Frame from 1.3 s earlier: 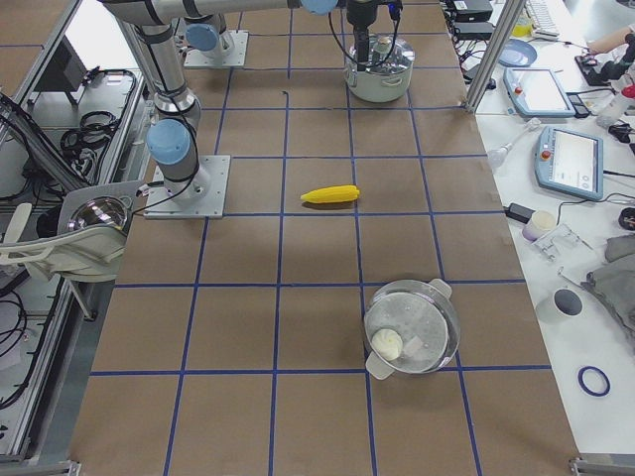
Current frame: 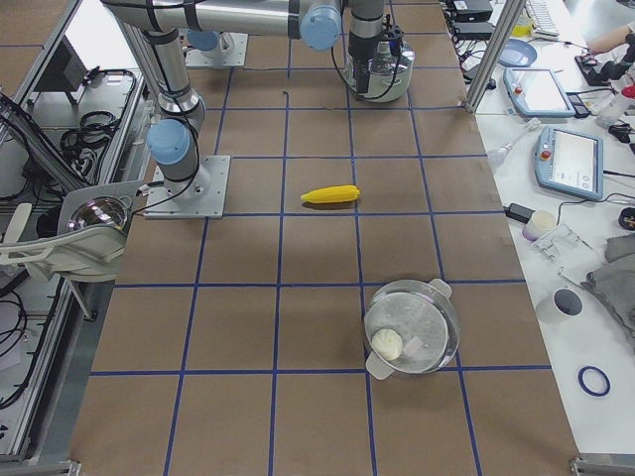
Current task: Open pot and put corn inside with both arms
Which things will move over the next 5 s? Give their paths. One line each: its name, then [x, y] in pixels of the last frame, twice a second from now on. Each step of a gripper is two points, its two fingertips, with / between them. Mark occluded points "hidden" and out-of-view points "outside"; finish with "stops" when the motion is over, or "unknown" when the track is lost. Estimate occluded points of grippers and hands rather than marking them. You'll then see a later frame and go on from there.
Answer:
yellow corn cob: [330, 195] [330, 195] [330, 195] [330, 195] [330, 195] [330, 195] [330, 195] [330, 195] [330, 195] [337, 181] [347, 155]
glass pot lid: [381, 52] [381, 52] [381, 52] [381, 52] [381, 52] [381, 52] [381, 52] [381, 52] [381, 52] [384, 29] [382, 15]
robot's left gripper: outside outside outside outside outside/[378, 8] [380, 19]/[384, 30] [385, 27]/[390, 38] [388, 34]/[392, 45] [390, 38]/[392, 44] [397, 18]/[398, 25] outside/[390, 2]
robot's right gripper: [358, 78]/[360, 98] [353, 103]/[356, 125] [352, 136]/[354, 158] [342, 163]/[345, 185] [339, 176]/[344, 197] [340, 185]/[345, 206] [339, 189]/[343, 206] [338, 190]/[342, 206] [336, 191]/[339, 204] [339, 188]/[340, 196] [357, 157]/[358, 165]

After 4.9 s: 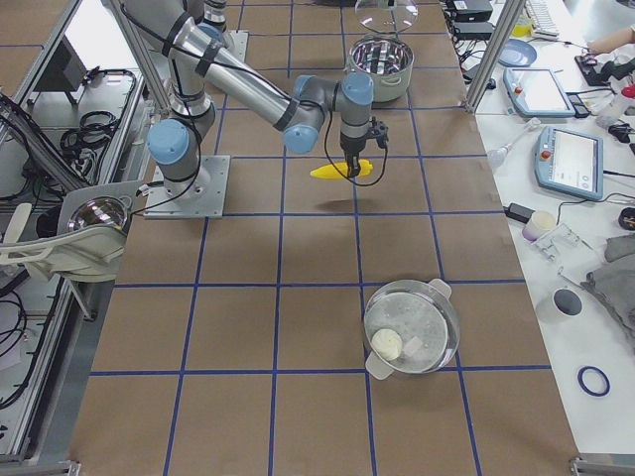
yellow corn cob: [342, 171] [359, 116] [375, 61] [380, 42] [380, 42] [379, 54] [378, 61] [379, 65] stops
glass pot lid: [386, 13] [374, 20] [362, 27] [358, 31] stops
robot's left gripper: outside/[394, 6] [380, 0]/[377, 6] [366, 18]/[364, 23] [364, 19]/[361, 25] [368, 0]/[363, 9] outside outside outside outside outside outside
robot's right gripper: [349, 170]/[351, 178] [374, 120]/[375, 127] [388, 60]/[388, 66] [387, 37]/[387, 43] [386, 44]/[386, 50] [384, 52]/[385, 58] [385, 39]/[388, 54] [388, 44]/[393, 60] [377, 62]/[384, 80] [350, 64]/[357, 82] [350, 60]/[357, 78]

